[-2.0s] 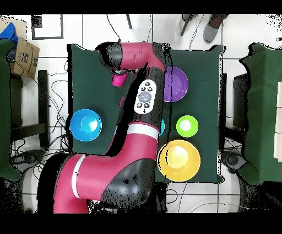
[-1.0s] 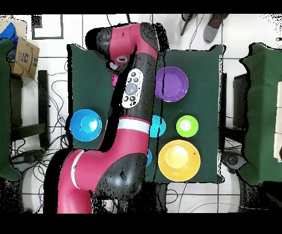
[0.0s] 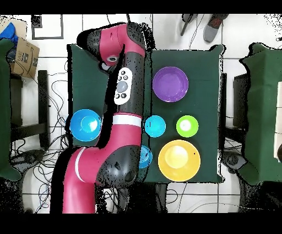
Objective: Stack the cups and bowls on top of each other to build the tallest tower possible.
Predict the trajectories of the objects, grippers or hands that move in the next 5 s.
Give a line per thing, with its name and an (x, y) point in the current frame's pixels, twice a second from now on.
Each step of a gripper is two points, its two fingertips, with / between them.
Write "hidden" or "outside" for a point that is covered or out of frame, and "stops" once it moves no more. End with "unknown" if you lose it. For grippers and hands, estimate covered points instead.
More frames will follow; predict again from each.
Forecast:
gripper: (135, 77)/(135, 77) (128, 79)/(128, 79) (119, 79)/(119, 79) (119, 75)/(119, 75) (128, 68)/(131, 73) (126, 62)/(130, 68) (120, 62)/(124, 68) (121, 61)/(125, 67) (126, 64)/(129, 70) (125, 70)/(128, 76) (126, 74)/(128, 79)

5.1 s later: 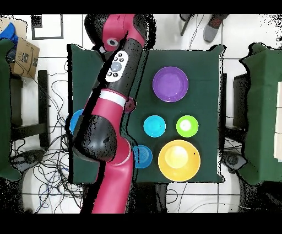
pink plastic cup: hidden hidden hidden hidden hidden (113, 75) (112, 75) (109, 75) (104, 75) (101, 75) (98, 75)
gripper: (126, 74)/(129, 80) (128, 75)/(131, 80) (126, 76)/(128, 81) (121, 76)/(124, 82) (116, 73)/(119, 79) (115, 69)/(118, 75) (112, 68)/(115, 74) (106, 70)/(109, 76) (102, 80)/(102, 80) (102, 81)/(102, 81) (99, 80)/(99, 80)

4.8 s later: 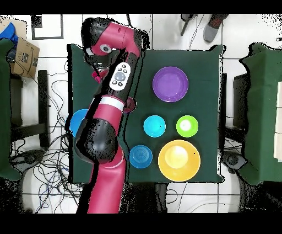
pink plastic cup: (101, 75) (93, 75) (86, 71) (83, 63) (89, 53) (97, 50) (98, 51) (102, 55) (113, 64) (117, 70) (116, 77)
gripper: (101, 80)/(101, 80) (95, 80)/(95, 80) (88, 76)/(88, 76) (87, 69)/(87, 69) (95, 58)/(95, 58) (105, 57)/(105, 57) (106, 57)/(106, 57) (108, 60)/(108, 60) (120, 69)/(120, 69) (125, 77)/(125, 77) (124, 82)/(124, 82)

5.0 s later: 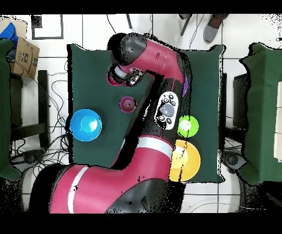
pink plastic cup: (116, 77) (114, 79) (112, 81) (116, 84) (119, 87) (117, 91) (111, 98) (109, 108) (119, 111) (129, 106) (128, 105)
gripper: (124, 83)/(124, 83) (123, 85)/(123, 85) (122, 87)/(122, 87) (128, 89)/(128, 89) (132, 94)/(132, 94) (127, 95)/(127, 95) (119, 103)/(119, 103) (117, 115)/(117, 115) (130, 116)/(130, 116) (139, 110)/(139, 110) (136, 109)/(136, 109)

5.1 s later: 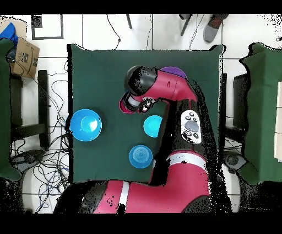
pink plastic cup: (128, 105) (127, 105) (126, 105) (123, 104) (121, 103) (120, 102) (119, 102) (120, 102) (126, 104) stops
gripper: (136, 109)/(136, 109) (135, 109)/(135, 109) (133, 109)/(133, 109) (131, 109)/(131, 109) (129, 106)/(129, 106) (127, 105)/(127, 105) (127, 105)/(127, 105) (127, 105)/(128, 105) (124, 104)/(131, 108) stops

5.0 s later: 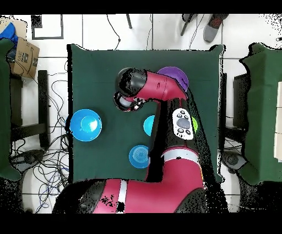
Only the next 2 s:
gripper: (123, 104)/(131, 108) (123, 101)/(131, 105) (120, 100)/(129, 104) (117, 101)/(125, 105) (112, 102)/(120, 106)

